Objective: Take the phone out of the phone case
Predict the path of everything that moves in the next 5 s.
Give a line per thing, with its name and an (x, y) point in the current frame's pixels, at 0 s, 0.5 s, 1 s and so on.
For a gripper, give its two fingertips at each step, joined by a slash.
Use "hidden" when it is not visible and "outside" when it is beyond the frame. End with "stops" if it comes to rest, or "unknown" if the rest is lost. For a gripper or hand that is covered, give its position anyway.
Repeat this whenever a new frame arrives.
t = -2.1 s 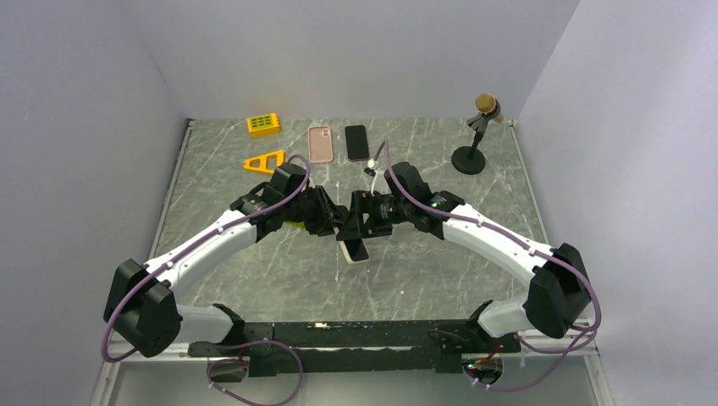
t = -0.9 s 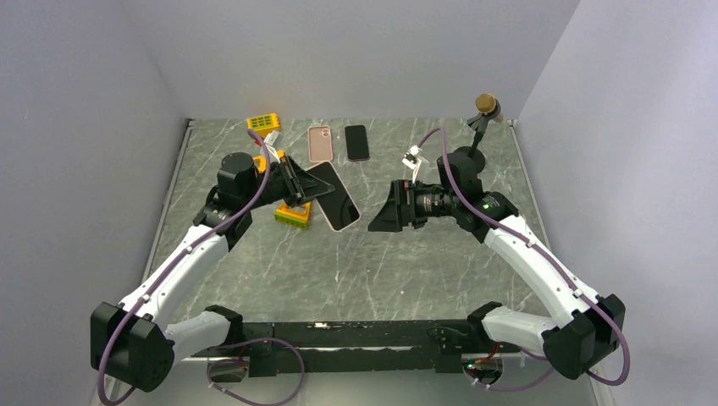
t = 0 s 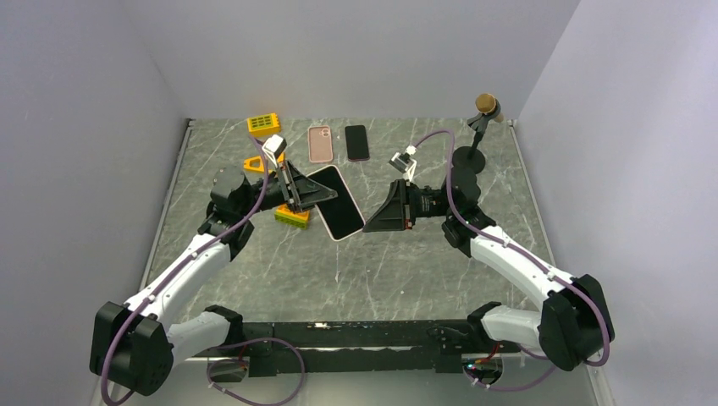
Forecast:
black phone: (335, 203) (333, 205) (323, 204) (317, 192) (324, 195) (324, 168) (324, 168) (329, 177) (347, 187) (352, 194) (348, 189)
pale beige phone case: (335, 203) (333, 205) (323, 204) (317, 192) (324, 195) (324, 168) (324, 168) (329, 177) (347, 187) (352, 194) (348, 189)
robot's left gripper: (336, 194)/(336, 192) (336, 196)/(336, 195) (333, 191)/(332, 190) (330, 178)/(328, 176) (336, 179)/(335, 177) (328, 148)/(327, 146) (327, 141)/(326, 139) (336, 158)/(335, 157) (334, 179)/(340, 170) (346, 189)/(347, 189) (328, 178)/(328, 177)
robot's right gripper: (363, 228)/(362, 227) (356, 235)/(355, 234) (340, 240)/(340, 239) (331, 219)/(331, 219) (348, 217)/(359, 211) (339, 198)/(346, 194) (342, 207)/(346, 200) (335, 186)/(337, 184) (352, 195)/(352, 195) (360, 211)/(359, 211) (357, 197)/(358, 203)

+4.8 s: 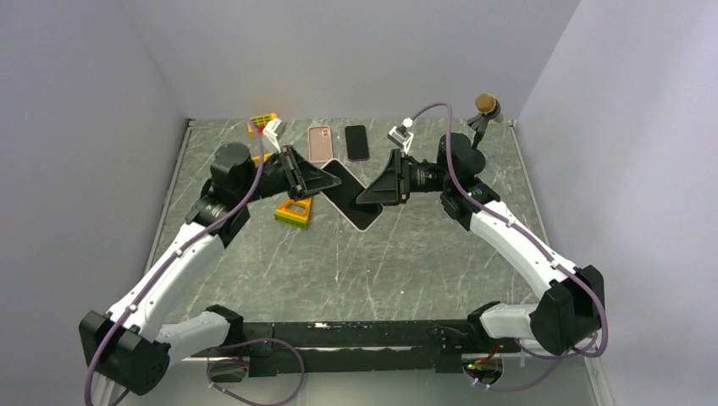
black phone: (351, 195) (341, 178) (335, 168) (330, 166) (326, 161) (333, 163) (341, 179) (343, 192) (343, 192) (343, 188) (344, 183)
pale beige phone case: (351, 195) (341, 178) (335, 168) (330, 166) (326, 161) (333, 163) (341, 179) (343, 192) (342, 193) (343, 189) (343, 184)
robot's left gripper: (339, 181)/(340, 179) (320, 163)/(320, 161) (319, 158)/(319, 156) (316, 157)/(315, 155) (307, 151)/(306, 149) (319, 148)/(317, 146) (331, 166)/(331, 165) (334, 173)/(334, 172) (335, 173)/(335, 172) (344, 174)/(345, 173) (338, 181)/(337, 174)
robot's right gripper: (356, 199)/(358, 202) (358, 192)/(357, 198) (355, 192)/(355, 193) (347, 189)/(346, 187) (340, 185)/(338, 183) (340, 198)/(338, 199) (365, 201)/(385, 201) (384, 206)/(391, 206) (365, 207)/(368, 208) (349, 210)/(349, 211) (345, 200)/(345, 200)

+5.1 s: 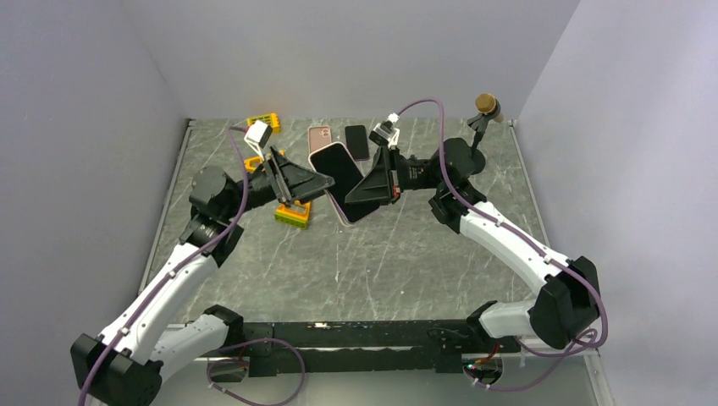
black phone: (344, 183) (341, 174) (342, 169) (343, 175) (365, 190) (378, 194) (369, 180) (366, 180) stops
pale beige phone case: (343, 184) (340, 176) (340, 172) (324, 180) (327, 192) (330, 199) (325, 196) stops
robot's left gripper: (335, 184)/(334, 178) (330, 189)/(334, 192) (334, 194)/(338, 196) (331, 192)/(333, 191) (327, 215)/(329, 214) (325, 211)/(327, 210) (323, 206)/(324, 205) (319, 209)/(327, 205) (312, 207)/(333, 198) (311, 189)/(334, 179) (304, 145)/(334, 141)
robot's right gripper: (345, 198)/(345, 199) (342, 188)/(342, 189) (343, 184)/(342, 185) (336, 188)/(336, 188) (378, 221)/(379, 221) (374, 201)/(375, 202) (363, 186)/(364, 187) (361, 191)/(364, 194) (362, 190)/(379, 198) (377, 182)/(399, 186) (403, 133)/(436, 137)

